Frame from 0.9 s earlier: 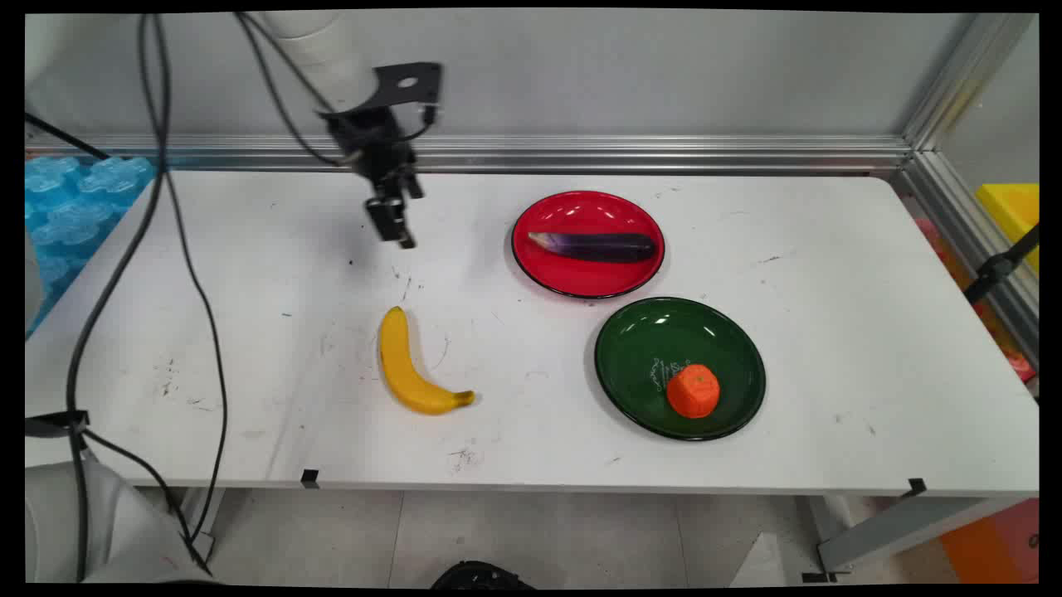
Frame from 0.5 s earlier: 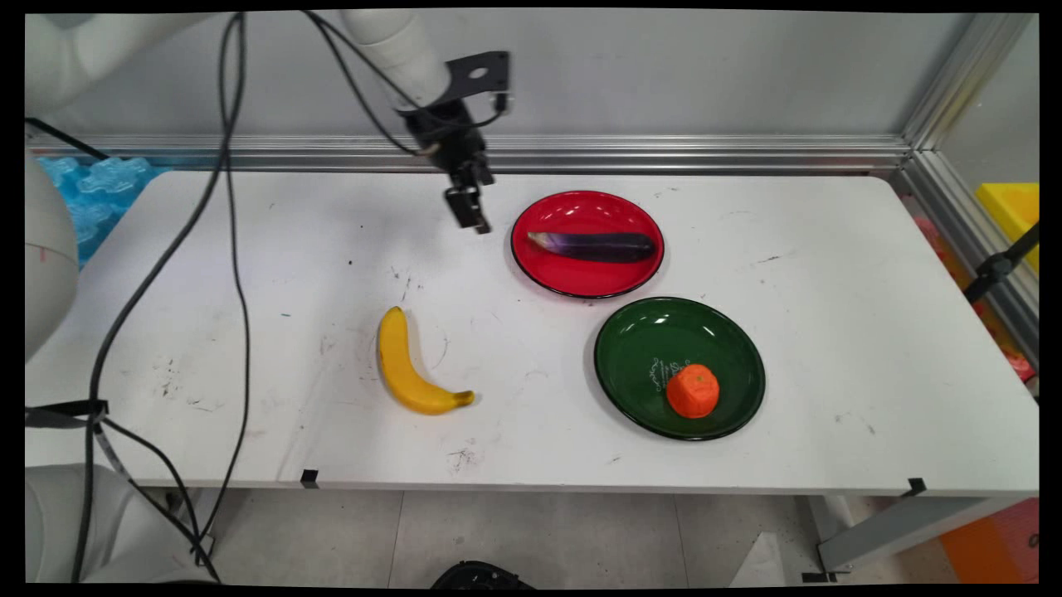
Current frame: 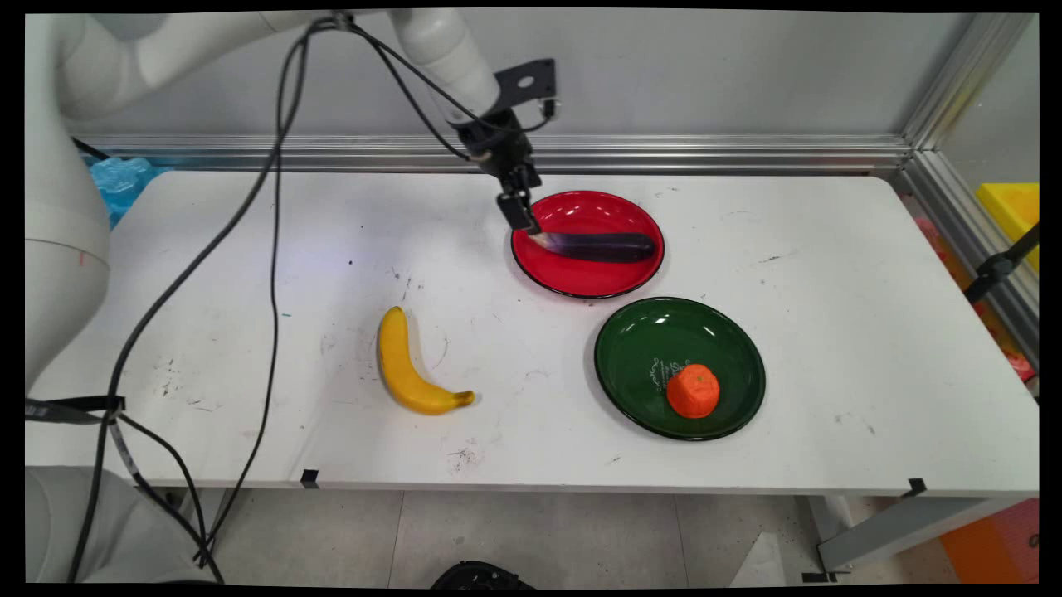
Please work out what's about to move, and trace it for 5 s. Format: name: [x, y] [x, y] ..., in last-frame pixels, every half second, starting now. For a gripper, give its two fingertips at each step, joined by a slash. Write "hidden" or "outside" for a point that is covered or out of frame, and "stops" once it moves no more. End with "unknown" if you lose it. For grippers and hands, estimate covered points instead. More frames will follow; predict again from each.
purple eggplant: [596, 247] [596, 247] [595, 247] [594, 242] [595, 232] [611, 224] [647, 246] [670, 284] [675, 309] [678, 332] [675, 339]
black robot gripper: [534, 232]/[536, 184] [569, 246]/[572, 201] [588, 256]/[591, 215] [592, 248]/[595, 222] [599, 235]/[600, 220] [615, 228]/[616, 212] [649, 252]/[649, 232] [674, 291]/[674, 270] [677, 317]/[678, 295] [678, 340]/[680, 319] [677, 349]/[677, 324]

